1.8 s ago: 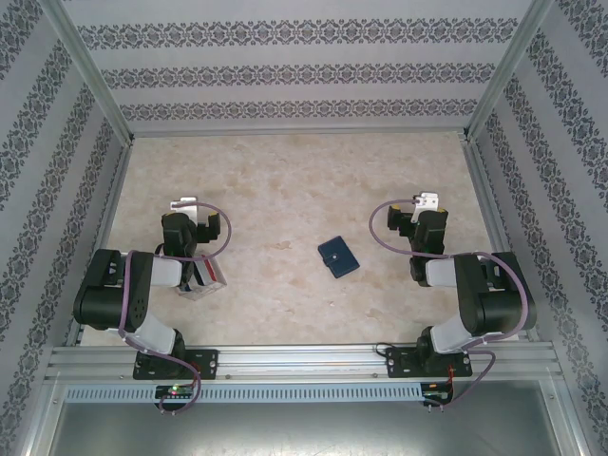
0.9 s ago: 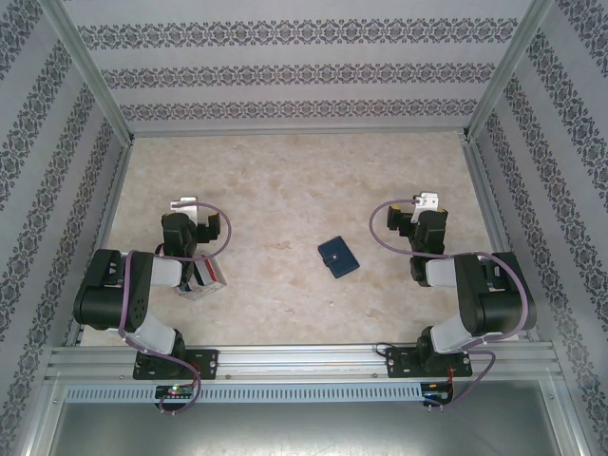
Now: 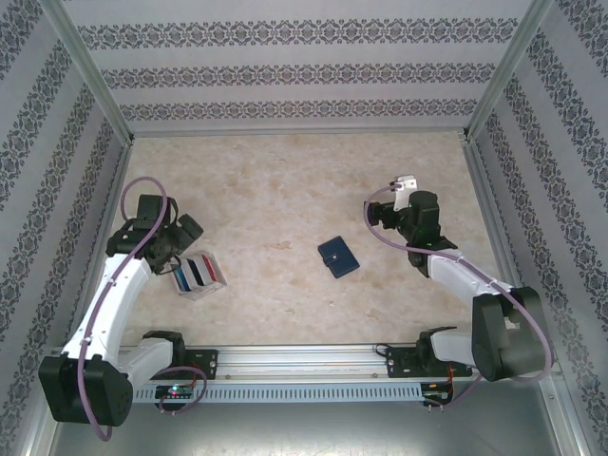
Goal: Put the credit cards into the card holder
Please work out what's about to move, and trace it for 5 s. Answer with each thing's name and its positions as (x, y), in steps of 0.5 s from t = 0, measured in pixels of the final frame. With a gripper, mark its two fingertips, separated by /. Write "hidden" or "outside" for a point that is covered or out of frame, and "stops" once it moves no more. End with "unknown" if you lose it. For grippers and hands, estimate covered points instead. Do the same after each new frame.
clear rack of credit cards: (198, 276) (198, 276) (221, 263) (270, 220) (289, 208) (286, 208) (291, 211) (301, 215) stops
navy blue card holder: (338, 256) (338, 256) (338, 256) (338, 256) (338, 256) (338, 256) (338, 256) (338, 256) (333, 259) (319, 264) (303, 271)
robot's left gripper: (165, 256)/(193, 231) (171, 290)/(194, 262) (207, 272)/(229, 247) (255, 229)/(280, 217) (268, 218)/(296, 212) (255, 211)/(277, 193) (273, 204)/(293, 188) (285, 199)/(305, 183) (247, 203)/(272, 189) (230, 224)/(257, 210) (230, 261)/(256, 245)
robot's right gripper: (371, 200)/(403, 195) (374, 202)/(406, 197) (377, 202)/(410, 198) (415, 189)/(446, 204) (384, 201)/(409, 209) (311, 193)/(326, 200) (296, 206)/(308, 213) (330, 216)/(350, 221) (327, 258)/(352, 256) (316, 263)/(333, 252) (305, 278)/(310, 250)

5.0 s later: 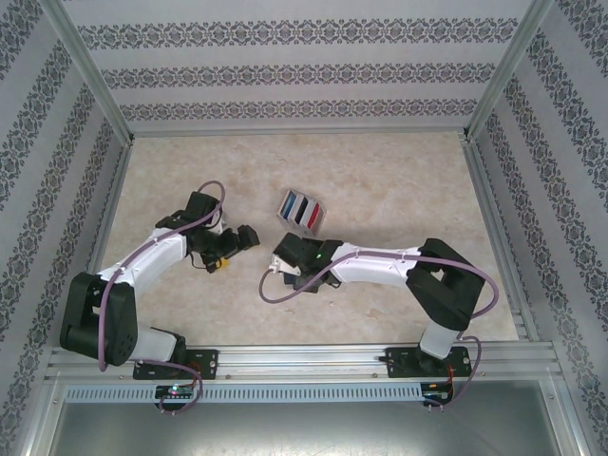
navy blue card holder: (303, 271) (303, 269) (303, 269) (304, 267) (305, 265) (307, 263) (312, 264) (320, 264) (317, 263) (312, 258) (310, 259)
robot's left gripper: (230, 262)/(257, 246) (244, 268)/(269, 255) (245, 263)/(271, 251) (254, 263)/(280, 255) (259, 255)/(285, 246) (284, 265)/(299, 261) (299, 267)/(304, 266) (303, 265)/(309, 263) (300, 272)/(309, 268) (305, 265)/(305, 265) (304, 263)/(305, 262)
robot's right gripper: (305, 278)/(310, 250) (306, 261)/(326, 249) (308, 288)/(327, 278) (316, 276)/(338, 269) (333, 269)/(358, 264) (333, 260)/(357, 262) (321, 263)/(338, 266) (324, 266)/(343, 269) (321, 271)/(331, 273) (319, 268)/(329, 271) (310, 254)/(323, 257)

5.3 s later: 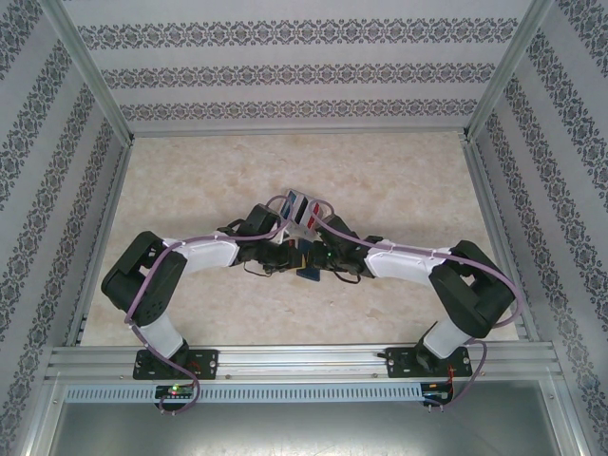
robot's left gripper: (303, 266)/(303, 266) (295, 270)/(306, 267) (291, 271)/(310, 267) (294, 270)/(313, 265) (299, 265)/(303, 263) (292, 255)/(292, 255) (284, 268)/(285, 268) stops
robot's right gripper: (314, 257)/(318, 258) (331, 260)/(331, 260) (327, 254)/(327, 254) (317, 250)/(318, 250) (322, 252)/(322, 252) (339, 252)/(339, 252) (344, 261)/(355, 264) (327, 261)/(343, 266) (329, 273)/(336, 275) (329, 271)/(335, 273) (324, 274)/(332, 277)

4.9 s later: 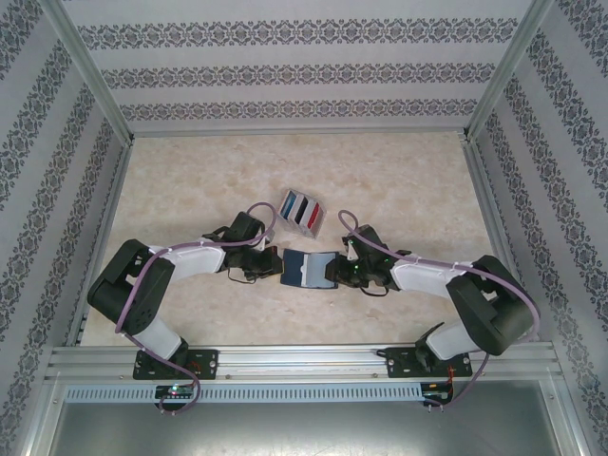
robot's right gripper: (326, 275)/(333, 277) (313, 271)/(328, 275) (316, 265)/(329, 269) (321, 268)/(333, 272) (330, 274)/(338, 277) (333, 276)/(338, 277) (332, 279)/(338, 281) (327, 277)/(336, 280) (324, 276)/(335, 279) (331, 277)/(341, 280) (334, 280)/(341, 282)

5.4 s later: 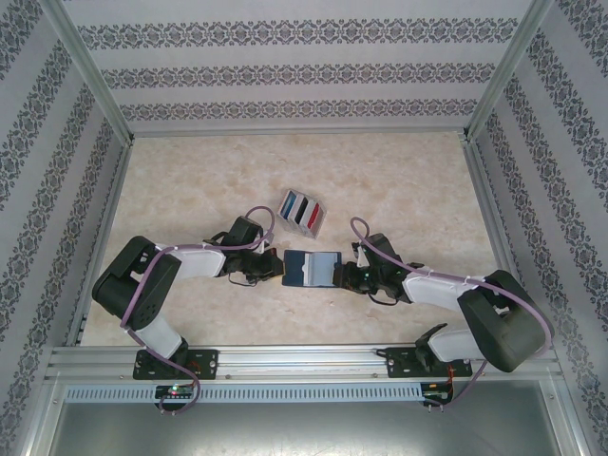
robot's left gripper: (284, 273)/(284, 273) (284, 273)/(285, 273) (284, 273)/(285, 273) (285, 273)/(285, 273) (285, 273)/(285, 273) (285, 272)/(285, 272) (285, 272)/(285, 272) (285, 272)/(285, 272) (285, 272)/(285, 272) (285, 272)/(285, 271) (283, 271)/(295, 266)
robot's right gripper: (333, 280)/(340, 282) (334, 280)/(338, 281) (329, 279)/(336, 281) (326, 279)/(335, 281) (324, 278)/(333, 279) (323, 269)/(330, 271) (327, 271)/(331, 273) (329, 275)/(331, 276) (321, 276)/(326, 277) (314, 275)/(324, 277) (312, 275)/(322, 277)

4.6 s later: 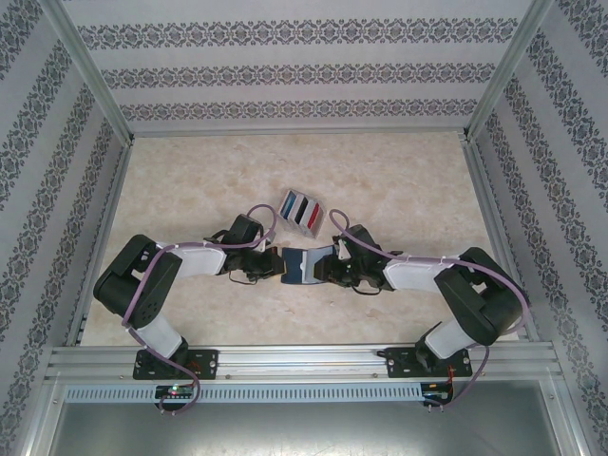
robot's left gripper: (285, 272)/(285, 271) (283, 270)/(296, 266) (274, 237)/(283, 237) (293, 270)/(301, 270) (300, 275)/(307, 275) (306, 275)/(306, 275) (306, 275)/(306, 275) (306, 274)/(306, 274) (306, 274)/(306, 274) (295, 262)/(301, 259) (259, 250)/(268, 244)
robot's right gripper: (314, 275)/(323, 277) (312, 275)/(322, 277) (312, 275)/(321, 277) (311, 274)/(319, 276) (309, 274)/(318, 276) (307, 272)/(317, 275) (316, 270)/(325, 273) (323, 271)/(328, 272) (320, 270)/(328, 273) (313, 266)/(325, 270) (301, 267)/(321, 269)

